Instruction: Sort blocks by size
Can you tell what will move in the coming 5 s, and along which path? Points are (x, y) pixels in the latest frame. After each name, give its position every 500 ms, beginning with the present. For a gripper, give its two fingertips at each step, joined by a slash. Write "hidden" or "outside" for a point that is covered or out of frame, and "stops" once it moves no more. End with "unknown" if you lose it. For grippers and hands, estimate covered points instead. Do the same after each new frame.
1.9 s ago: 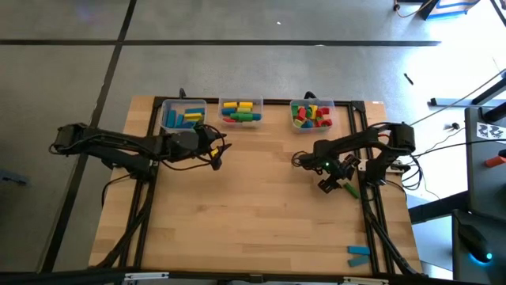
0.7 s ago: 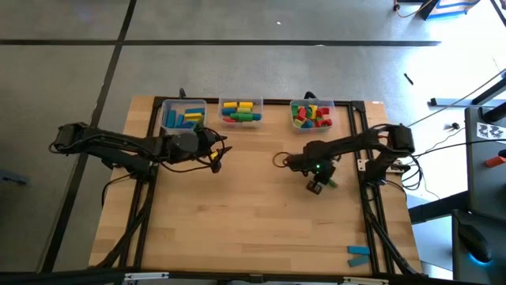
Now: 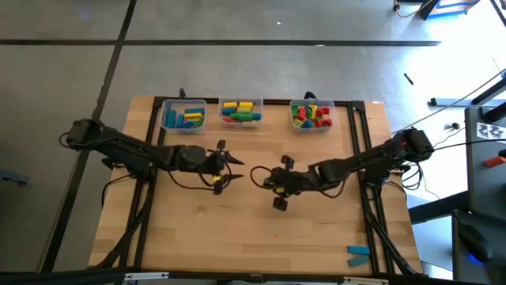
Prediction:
green rectangular block: hidden (258, 180) (252, 180) (247, 170) hidden hidden hidden hidden hidden (197, 123) (197, 123)
robot's left gripper: (243, 164)/(243, 175) (256, 176)/(254, 187) (257, 179)/(257, 183) (254, 176)/(254, 179) (222, 135)/(224, 138) (195, 112)/(198, 113) (185, 112)/(189, 114) (195, 111)/(202, 116) (224, 130)/(229, 137) (232, 148)/(235, 156) (232, 150)/(235, 159)
robot's right gripper: (267, 185)/(268, 181) (255, 180)/(255, 177) (252, 183)/(253, 179) (254, 189)/(255, 179) (278, 198)/(280, 184) (284, 202)/(287, 188) (287, 203)/(290, 189) (294, 209)/(297, 196) (316, 235)/(321, 222) (340, 251)/(346, 239) (356, 256)/(361, 243)

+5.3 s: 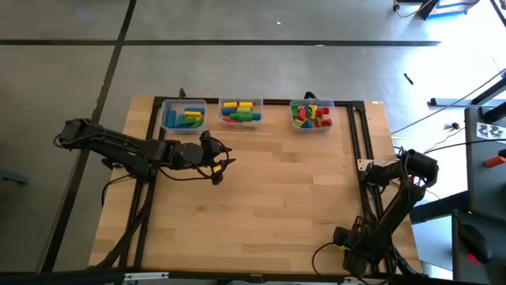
bright blue rectangular block: hidden hidden hidden hidden hidden hidden (328, 243) (321, 239) (314, 236) (310, 228) (307, 220)
robot's left gripper: (232, 150)/(235, 159) (232, 150)/(235, 159) (232, 150)/(235, 159) (232, 150)/(235, 159) (232, 151)/(235, 160) (233, 153)/(236, 162) (233, 153)/(236, 162) (233, 153)/(236, 162) (234, 152)/(237, 161) (239, 162)/(241, 171) (244, 180)/(245, 190)
robot's right gripper: (353, 251)/(358, 238) (354, 249)/(359, 239) (354, 248)/(356, 244) (336, 246)/(338, 241) (318, 232)/(318, 232) (324, 244)/(328, 235) (321, 244)/(329, 232) (322, 237)/(325, 234) (315, 237)/(317, 233) (302, 226)/(304, 223) (296, 219)/(297, 217)

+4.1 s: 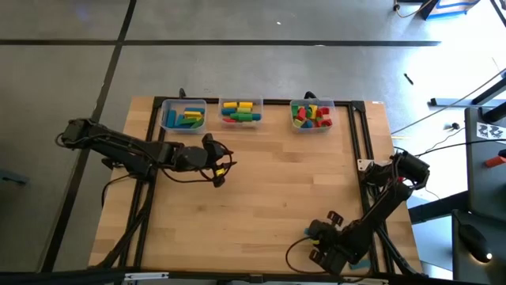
bright blue rectangular block: (313, 235) (310, 227) (306, 218) (303, 210) (303, 210) (305, 208) (306, 207) (305, 210) (297, 214) (279, 219) (271, 219)
robot's left gripper: (234, 153)/(237, 162) (241, 167)/(243, 177) (244, 180)/(245, 190) (244, 180)/(245, 190) (244, 180)/(244, 190) (244, 180)/(244, 190) (244, 180)/(244, 190) (244, 180)/(244, 190) (245, 181)/(245, 191) (259, 203)/(256, 211) (266, 211)/(262, 219)
robot's right gripper: (314, 237)/(316, 232) (298, 222)/(300, 219) (299, 222)/(300, 219) (307, 221)/(311, 213) (304, 222)/(309, 211) (303, 212)/(309, 201) (304, 210)/(308, 203) (305, 209)/(307, 205) (299, 214)/(301, 209) (280, 222)/(282, 217) (267, 221)/(268, 215)

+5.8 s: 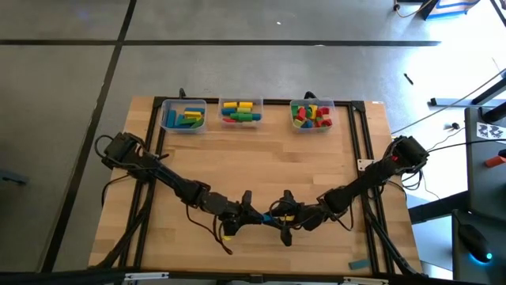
bright blue rectangular block: (266, 218) (256, 216) (228, 190) (205, 159) hidden hidden hidden hidden (176, 126) stops
robot's left gripper: (264, 219)/(263, 221) (258, 221)/(257, 223) (228, 194)/(227, 197) (197, 141)/(199, 143) (187, 115)/(189, 117) (182, 112)/(187, 116) (190, 113)/(197, 120) (214, 136)/(218, 146) (233, 159)/(236, 169) (237, 161)/(239, 172) (237, 162)/(239, 173)
robot's right gripper: (264, 222)/(264, 216) (271, 233)/(270, 220) (281, 234)/(281, 220) (280, 228)/(281, 214) (281, 227)/(282, 213) (282, 226)/(283, 212) (283, 227)/(284, 213) (287, 235)/(287, 220) (312, 248)/(316, 234) (341, 268)/(354, 262) (343, 274)/(357, 269)

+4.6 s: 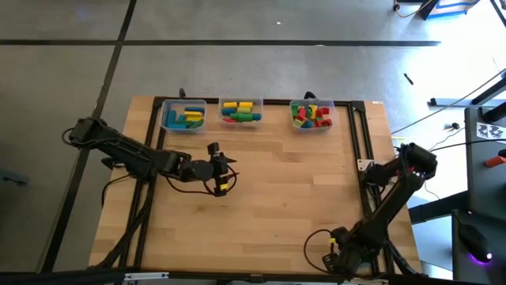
robot's left gripper: (237, 161)/(239, 172) (237, 162)/(239, 173) (237, 162)/(239, 173) (237, 162)/(239, 173) (237, 162)/(239, 173) (237, 162)/(239, 173) (237, 162)/(239, 173) (237, 162)/(239, 173) (240, 169)/(241, 180) (248, 193)/(245, 204) (259, 209)/(254, 218)
robot's right gripper: (341, 267)/(354, 262) (343, 274)/(357, 269) (338, 264)/(350, 257) (325, 249)/(336, 241) (307, 230)/(317, 222) (317, 225)/(318, 211) (318, 222)/(317, 208) (316, 217)/(316, 213) (301, 220)/(302, 216) (274, 216)/(275, 211) (265, 218)/(266, 213)

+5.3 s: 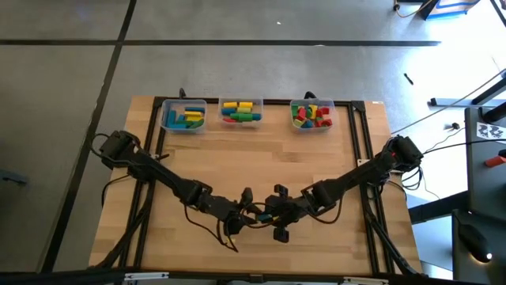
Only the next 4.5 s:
teal rectangular block: (264, 218) (263, 219) (246, 203) (232, 190) hidden hidden hidden hidden (184, 121) (184, 121)
robot's left gripper: (263, 213)/(258, 221) (263, 218)/(262, 220) (254, 214)/(253, 217) (227, 180)/(226, 183) (198, 125)/(200, 128) (187, 112)/(189, 114) (183, 111)/(189, 116) (211, 126)/(214, 132) (224, 154)/(224, 156) (222, 159)/(222, 160)
robot's right gripper: (263, 220)/(263, 215) (262, 221)/(262, 216) (267, 228)/(267, 223) (273, 231)/(274, 217) (276, 224)/(279, 211) (277, 222)/(280, 209) (276, 221)/(280, 208) (276, 216)/(278, 203) (272, 198)/(272, 193) (286, 182)/(286, 181)

